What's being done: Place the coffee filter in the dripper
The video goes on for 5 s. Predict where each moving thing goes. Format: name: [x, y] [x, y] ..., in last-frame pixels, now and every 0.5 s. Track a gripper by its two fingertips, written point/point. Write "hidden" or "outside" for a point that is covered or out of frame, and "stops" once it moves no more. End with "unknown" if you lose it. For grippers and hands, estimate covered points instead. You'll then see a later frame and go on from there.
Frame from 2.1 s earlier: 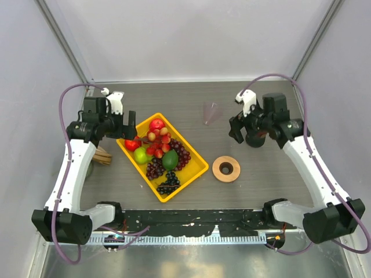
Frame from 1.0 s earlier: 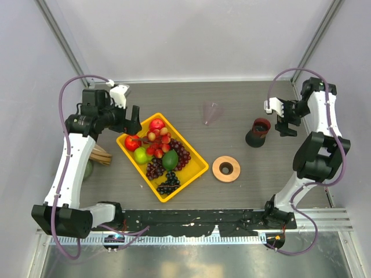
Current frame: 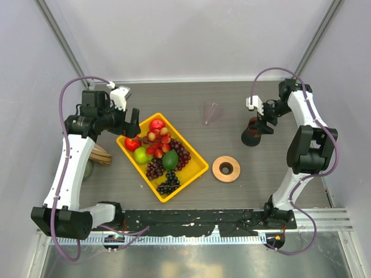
dark carafe with red rim: [253, 132] [238, 133] [224, 131] [219, 130] [215, 132] [212, 133] [208, 135] [199, 140] [191, 147] stops
yellow tray of fruit: [162, 157] [162, 157] [162, 157] [162, 157] [155, 150] [137, 133] [128, 125] stops
robot's left gripper: [122, 124]/[140, 130] [125, 126]/[143, 133] [168, 156]/[176, 173] [194, 179]/[198, 196] [191, 180]/[197, 198] [170, 155]/[181, 168] [160, 142]/[171, 154] [148, 130]/[163, 140] [139, 132]/[155, 139] [140, 132]/[156, 139] [147, 127]/[161, 135]
robot's right gripper: [257, 134]/[257, 120] [241, 134]/[243, 120] [225, 132]/[229, 119] [219, 131]/[224, 118] [215, 133]/[220, 120] [212, 135]/[217, 122] [208, 138]/[212, 125] [198, 143]/[202, 130] [189, 155]/[195, 140] [195, 142]/[202, 128] [233, 152]/[242, 146]

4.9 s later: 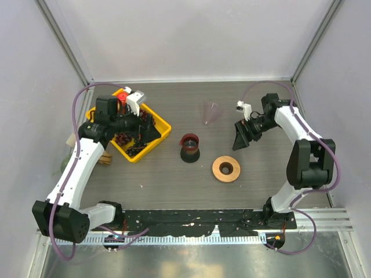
wooden ring holder: [226, 169] [226, 169] [226, 166] [226, 158] [209, 137] [193, 120] [191, 124] [189, 129] [189, 134] [190, 138] [190, 137]
robot's left gripper: [147, 126]/[161, 135] [149, 127]/[162, 134] [149, 127]/[162, 134] [149, 126]/[162, 134] [150, 123]/[163, 132] [161, 123]/[168, 128] [171, 123]/[174, 122] [176, 128]/[177, 127] [178, 133]/[179, 131] [178, 137]/[179, 135] [178, 136]/[179, 134]
robot's right gripper: [233, 149]/[242, 143] [234, 162]/[241, 159] [232, 165]/[234, 165] [235, 157]/[235, 157] [218, 134]/[218, 133] [205, 115]/[205, 116] [201, 121]/[201, 121] [201, 126]/[201, 126] [201, 133]/[201, 134] stops

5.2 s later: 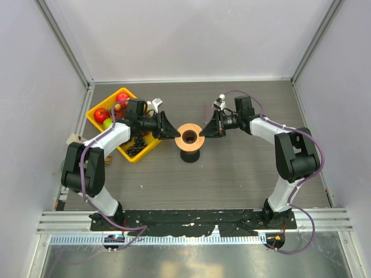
robot's left gripper: [178, 136]/[179, 135] [177, 136]/[179, 134] [177, 135]/[180, 133] [175, 136]/[180, 132] [173, 133]/[178, 129] [173, 134]/[178, 130] [173, 134]/[178, 130] [162, 127]/[171, 125] [151, 113]/[162, 118] [150, 119]/[161, 123] [149, 119]/[160, 123]
robot's right gripper: [201, 135]/[202, 136] [201, 135]/[202, 136] [202, 134]/[204, 137] [202, 133]/[206, 137] [203, 131]/[207, 135] [204, 134]/[207, 135] [202, 133]/[205, 135] [215, 116]/[220, 118] [225, 85]/[234, 81] [216, 104]/[223, 94] [215, 114]/[220, 105]

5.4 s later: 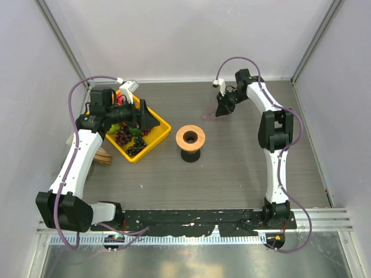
clear pink cone dripper: [214, 112] [211, 96] [203, 94] [198, 106] [194, 114] [191, 117] [190, 118] [192, 122] [192, 126] [190, 127] [192, 129]
robot's left gripper: [148, 119]/[159, 122] [135, 90]/[151, 94] [144, 77]/[161, 89] [161, 88]/[175, 103] [172, 98]/[184, 110] [182, 106]/[185, 109] [184, 111]/[184, 111] [182, 113]/[183, 113] [186, 121]/[186, 121] [182, 120]/[183, 120] [184, 123]/[184, 123]
robot's right gripper: [216, 116]/[216, 115] [215, 101]/[216, 100] [209, 110]/[209, 109] [205, 118]/[205, 117] [201, 124]/[201, 123] [200, 126]/[200, 125] [208, 129]/[203, 110] [230, 124]/[245, 99] [229, 120]/[245, 105] [223, 124]/[238, 111] [220, 124]/[234, 113]

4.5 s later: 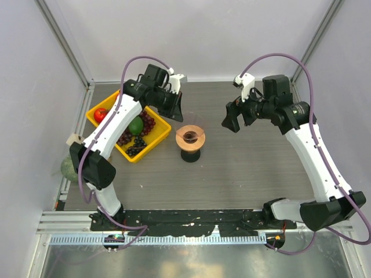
robot's left gripper: [182, 120]/[183, 120] [184, 123]/[184, 123] [185, 124]/[187, 124] [177, 120]/[185, 122] [176, 125]/[182, 127] [178, 126]/[183, 127] [180, 127]/[183, 127] stops
robot's right gripper: [223, 124]/[238, 111] [219, 124]/[233, 114] [214, 125]/[227, 116] [210, 122]/[221, 117] [208, 124]/[215, 122] [206, 126]/[210, 124] [206, 126]/[207, 125] stops

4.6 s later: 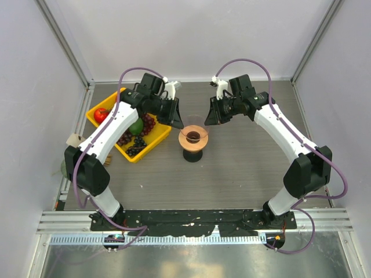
robot's left gripper: [182, 127]/[183, 127] [181, 129]/[183, 129] [181, 129]/[183, 130] [181, 127]/[184, 128] [178, 129]/[186, 131] [177, 128]/[187, 131] [144, 109]/[160, 114] [98, 118]/[106, 126] [101, 153]/[100, 160] [111, 168]/[110, 172] [109, 163]/[108, 165]
robot's right gripper: [205, 125]/[206, 124] [204, 125]/[206, 124] [204, 125]/[206, 124] [202, 127]/[205, 125] [199, 131]/[206, 127] [198, 129]/[206, 123] [202, 114]/[215, 106] [204, 120]/[215, 108] [204, 127]/[214, 115] [204, 129]/[214, 117] [204, 130]/[214, 118]

